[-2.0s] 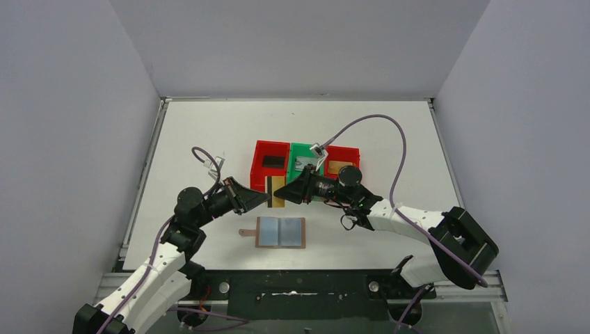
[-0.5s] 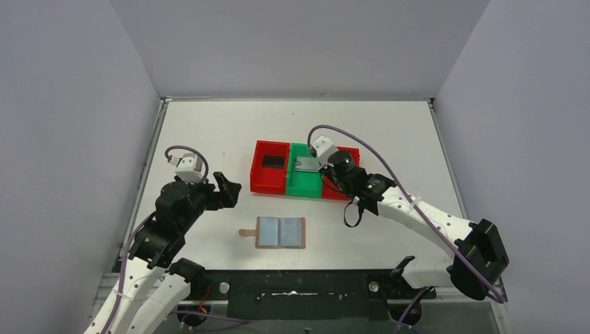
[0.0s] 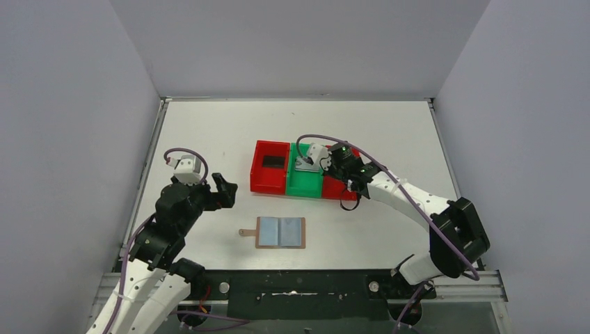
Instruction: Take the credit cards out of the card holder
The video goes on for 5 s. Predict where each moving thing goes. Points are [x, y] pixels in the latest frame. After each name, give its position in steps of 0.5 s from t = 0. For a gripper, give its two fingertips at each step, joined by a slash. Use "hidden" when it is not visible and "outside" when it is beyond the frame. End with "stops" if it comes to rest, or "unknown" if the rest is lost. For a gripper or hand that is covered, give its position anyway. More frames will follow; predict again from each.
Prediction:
left gripper: [217, 173]/[236, 186] [215, 173]/[234, 185] [213, 173]/[233, 185] [212, 173]/[232, 184] [212, 172]/[232, 184] [213, 171]/[232, 184] [222, 171]/[241, 188] [238, 176]/[257, 201] [248, 186]/[266, 214] [255, 194]/[270, 221] [256, 199]/[268, 226]
right gripper: [337, 160]/[339, 162] [339, 161]/[341, 164] [343, 161]/[345, 163] [343, 161]/[345, 163] [341, 161]/[347, 161] [336, 155]/[354, 144] [319, 165]/[345, 142] [294, 207]/[310, 185] [289, 219]/[303, 196] [287, 226]/[301, 201] [289, 228]/[301, 203]

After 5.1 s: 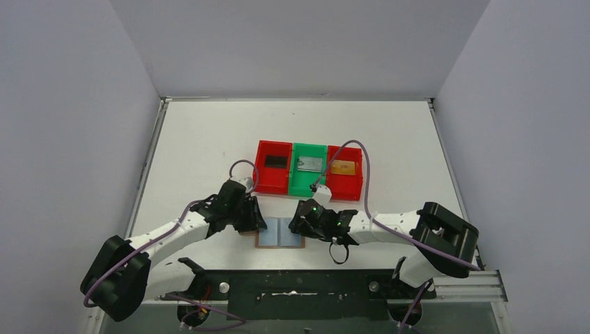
brown card holder with blue sleeves: [279, 232] [276, 234] [273, 235] [270, 236] stops
left gripper: [256, 200]/[267, 227] [257, 207]/[267, 231] [257, 208]/[266, 231] [247, 200]/[260, 223] [223, 188]/[246, 207] [220, 186]/[246, 204] [247, 191]/[269, 216] [255, 200]/[274, 227] [257, 208]/[272, 235] [257, 214]/[271, 237] [259, 223]/[269, 237]
right gripper: [289, 229]/[301, 203] [283, 226]/[294, 201] [276, 225]/[288, 200] [266, 225]/[277, 198] [252, 230]/[261, 202] [260, 230]/[268, 202] [280, 226]/[289, 200] [281, 229]/[289, 203] stops

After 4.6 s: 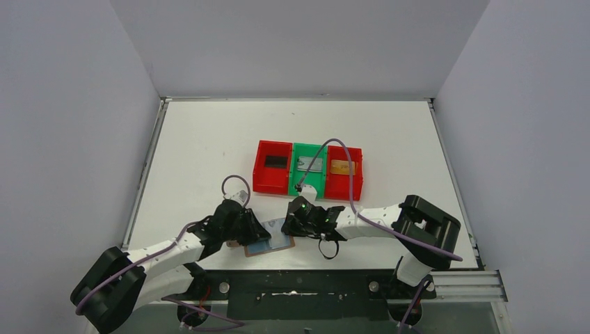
left gripper: [256, 215]/[271, 237] [260, 225]/[269, 238] [263, 234]/[266, 238] stops
right gripper: [282, 232]/[289, 206] [282, 232]/[289, 206] [281, 232]/[289, 207] [281, 232]/[287, 206] [277, 231]/[281, 206] [274, 229]/[278, 204] [269, 228]/[274, 202] [270, 230]/[277, 204] [271, 232]/[279, 207] [274, 232]/[280, 208] [279, 232]/[284, 209]

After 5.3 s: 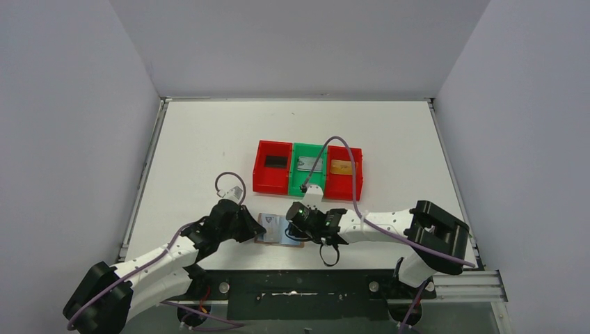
silver credit card: [270, 229] [269, 228] [269, 225] [268, 211] [271, 202] [275, 199] [277, 201] [285, 191] [299, 173] hidden hidden
left gripper: [266, 230]/[266, 232] [266, 229]/[266, 231] [264, 225]/[264, 228] [264, 212]/[264, 214] [267, 204]/[267, 206] [269, 200]/[269, 203] [270, 202]/[270, 205] [254, 194]/[261, 200] [227, 179]/[244, 189] [210, 170]/[233, 183] [208, 171]/[231, 183]
right gripper: [287, 233]/[291, 209] [275, 227]/[282, 201] [278, 225]/[287, 199] [283, 216]/[298, 193] [285, 202]/[309, 182] [280, 199]/[299, 185] [279, 199]/[283, 196] [288, 190]/[289, 188] [303, 174]/[304, 172] [305, 165]/[308, 163] [302, 165]/[305, 163]

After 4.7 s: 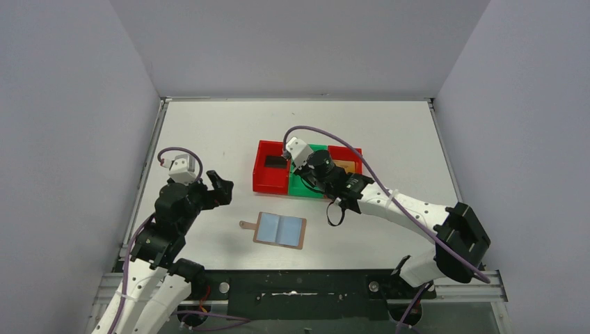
right gripper: [301, 167]/[303, 165] [303, 164]/[305, 162] [305, 160]/[308, 159] [308, 159]/[310, 157] stops

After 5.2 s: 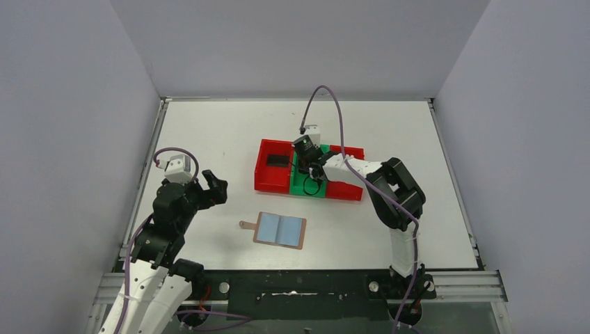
left gripper: [206, 171]/[227, 182] [207, 169]/[228, 183] [213, 172]/[230, 188] [220, 173]/[237, 195] [219, 173]/[236, 194] [220, 174]/[237, 194] [222, 176]/[239, 196] [224, 177]/[240, 197] [228, 178]/[244, 199] [239, 182]/[258, 207] [252, 194]/[267, 221]
right gripper: [299, 155]/[314, 153] [296, 139]/[339, 143] [313, 191]/[338, 172] [289, 224]/[301, 199] [277, 232]/[287, 209] [271, 232]/[278, 212] [272, 230]/[283, 212] [286, 232]/[297, 214] [294, 232]/[303, 214] [293, 231]/[302, 211] [295, 230]/[305, 207]

